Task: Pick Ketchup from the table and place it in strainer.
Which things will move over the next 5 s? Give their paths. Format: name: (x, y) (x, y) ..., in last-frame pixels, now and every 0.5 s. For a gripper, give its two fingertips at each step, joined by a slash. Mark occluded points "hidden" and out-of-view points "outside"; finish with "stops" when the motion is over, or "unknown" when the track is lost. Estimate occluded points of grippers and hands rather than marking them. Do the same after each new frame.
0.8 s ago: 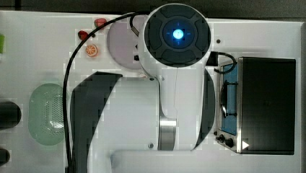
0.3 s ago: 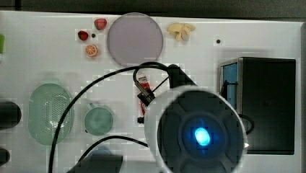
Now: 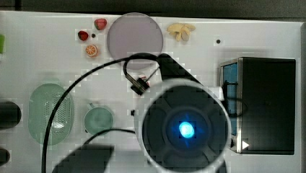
red ketchup bottle: (146, 99) hidden hidden hidden (146, 99) (145, 100) (143, 100) (137, 99) (96, 87) (49, 120) (42, 118)
gripper: (173, 115)/(146, 91) (160, 108)/(134, 97) (162, 101)/(137, 101) (160, 103)/(138, 105) (156, 104)/(136, 107) (157, 104)/(139, 107) (155, 105)/(140, 107) (149, 107)/(131, 110) (99, 100)/(78, 101) (53, 131)/(34, 133) (45, 130)/(25, 130)

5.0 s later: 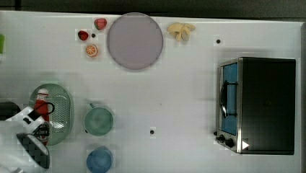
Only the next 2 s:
red ketchup bottle: (42, 119) (49, 117) (53, 116) stops
gripper: (45, 130)/(25, 131) (58, 126)/(34, 125) (59, 114)/(33, 111) (100, 98)/(75, 86) (173, 109)/(150, 84)

